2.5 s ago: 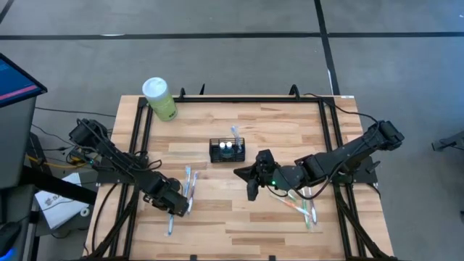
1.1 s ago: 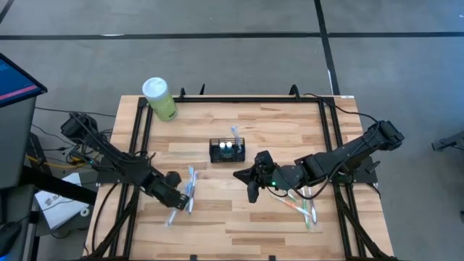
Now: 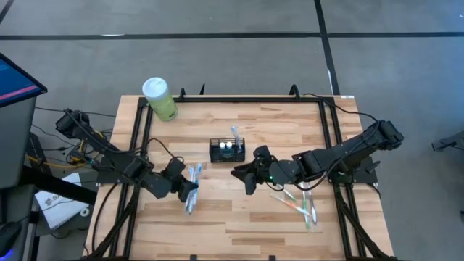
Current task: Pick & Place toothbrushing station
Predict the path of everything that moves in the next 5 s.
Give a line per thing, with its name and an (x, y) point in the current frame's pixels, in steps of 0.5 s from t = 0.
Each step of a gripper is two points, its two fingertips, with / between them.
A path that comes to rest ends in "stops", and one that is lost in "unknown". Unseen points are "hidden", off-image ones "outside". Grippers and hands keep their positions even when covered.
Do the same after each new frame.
blue wrapped toothbrush: (197, 184) (208, 176) (213, 173) stops
robot's left gripper: (198, 185)/(198, 185) (211, 174)/(211, 174) (216, 175)/(216, 175) (215, 177)/(215, 177) (215, 176)/(215, 177) (216, 174)/(216, 174) (218, 170)/(218, 170) (218, 171)/(218, 171) stops
robot's right gripper: (231, 172)/(235, 169) (231, 172)/(234, 168) (225, 173)/(227, 168) (223, 172)/(224, 165) (217, 171)/(218, 165) (214, 169)/(215, 163) (213, 164)/(215, 159) (213, 163)/(215, 159) (212, 162)/(213, 159) stops

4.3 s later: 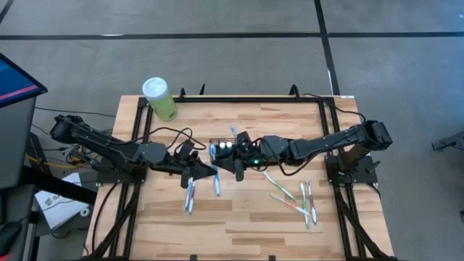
blue wrapped toothbrush: (215, 170) (215, 173) (215, 170) (220, 162) (227, 152) (232, 148) (248, 130) (244, 125) (240, 131) (240, 134) (239, 138)
robot's left gripper: (217, 172)/(217, 172) (217, 173)/(217, 174) (217, 170)/(217, 173) (205, 156)/(205, 162) (205, 156)/(205, 161) (205, 155)/(205, 158) (210, 157)/(212, 161) (214, 153)/(217, 157) stops
robot's right gripper: (212, 161)/(213, 159) (211, 162)/(212, 162) (212, 161)/(212, 161) (217, 154)/(217, 154) (225, 142)/(225, 142) (231, 139)/(231, 139) (248, 122)/(248, 122) (245, 118)/(245, 118) (240, 122)/(241, 121) (240, 124)/(240, 124) (237, 130)/(237, 130)

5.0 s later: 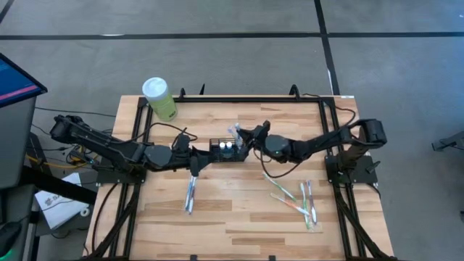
orange wrapped toothbrush: (291, 204) (291, 204) (291, 204) (291, 204) (291, 204) (291, 204) (291, 204) (291, 204) (291, 204) (281, 204) (279, 204)
green wrapped toothbrush: (280, 186) (280, 186) (280, 186) (280, 186) (280, 186) (280, 186) (280, 186) (280, 186) (279, 186) (271, 182) (269, 180)
robot's left gripper: (214, 153)/(217, 156) (214, 153)/(217, 156) (214, 153)/(217, 156) (214, 153)/(217, 156) (205, 176)/(208, 178) (205, 183)/(206, 185) (209, 178)/(211, 180) stops
robot's right gripper: (237, 130)/(237, 130) (239, 131)/(240, 131) (240, 133)/(241, 132) (238, 135)/(244, 130) (249, 138)/(254, 131) (271, 181)/(275, 175) (291, 211)/(294, 202) (296, 212)/(300, 202) (295, 217)/(297, 207) (280, 208)/(283, 200) (272, 208)/(273, 199)

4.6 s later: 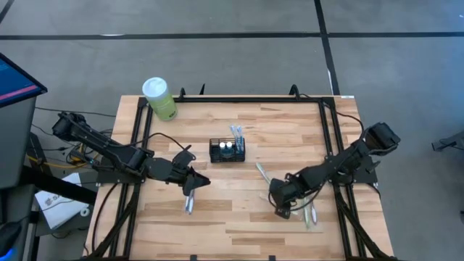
orange wrapped toothbrush: (279, 204) (279, 204) (280, 204) (281, 203) (265, 183) (245, 152) (241, 130) (240, 134) (240, 140) stops
green wrapped toothbrush: (269, 181) (269, 180) (269, 180) (269, 180) (267, 172) (267, 168) stops
robot's left gripper: (209, 180)/(210, 182) (209, 181)/(211, 183) (210, 181)/(211, 183) (210, 181)/(211, 183) (210, 181)/(211, 183) (211, 177)/(212, 179) (211, 169)/(212, 171) (210, 163)/(212, 166) stops
robot's right gripper: (278, 206)/(281, 199) (273, 208)/(274, 199) (274, 211)/(275, 202) (277, 203)/(277, 203) (262, 187)/(262, 187) (239, 133)/(239, 133) (241, 120)/(241, 120) (242, 132)/(242, 132) (237, 136)/(237, 136) (239, 139)/(239, 139) (240, 141)/(240, 141)

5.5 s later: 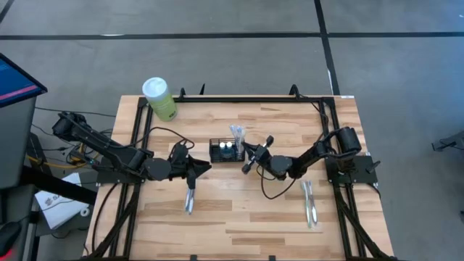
robot's left gripper: (210, 163)/(211, 166) (210, 163)/(212, 166) (210, 163)/(212, 165) (210, 163)/(212, 166) (211, 174)/(212, 176) (211, 175)/(212, 178) (212, 170)/(213, 172) (211, 166)/(213, 168) (207, 180)/(208, 180) (208, 175)/(208, 175) (210, 176)/(210, 176)
robot's right gripper: (242, 142)/(242, 142) (242, 144)/(242, 144) (240, 148)/(242, 145) (243, 153)/(251, 144) (261, 154)/(268, 146) (263, 176)/(267, 169) (263, 174)/(265, 166) (265, 165)/(268, 159) (265, 165)/(267, 159) (278, 169)/(282, 164) (299, 183)/(304, 179)

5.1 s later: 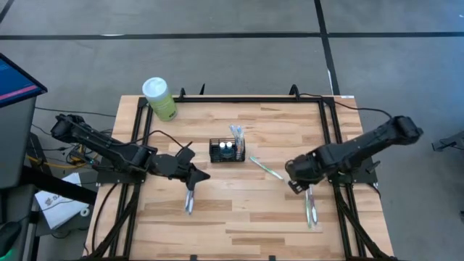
green wrapped toothbrush: (307, 205) (307, 205) (307, 205) (306, 208) (304, 214) (302, 218) stops
purple wrapped toothbrush: (312, 203) (312, 203) (312, 203) (310, 200) (306, 195) (302, 189) (292, 179) (290, 175) (300, 182) (298, 182) (255, 159)
robot's left gripper: (210, 176)/(210, 177) (211, 177)/(211, 177) (211, 177)/(211, 177) (212, 174)/(213, 174) (214, 170)/(214, 171) (214, 168)/(214, 168) (214, 167)/(214, 167) (214, 168)/(214, 168) (214, 166)/(215, 167) (215, 166)/(215, 167) (219, 157)/(219, 158)
robot's right gripper: (302, 187)/(309, 183) (313, 201)/(320, 195) (313, 205)/(320, 200) (310, 203)/(316, 200) (311, 200)/(311, 200) (300, 192)/(300, 191) (278, 168)/(278, 168) (302, 181)/(302, 181) (328, 191)/(328, 191) (298, 188)/(298, 188) (256, 159)/(256, 159)

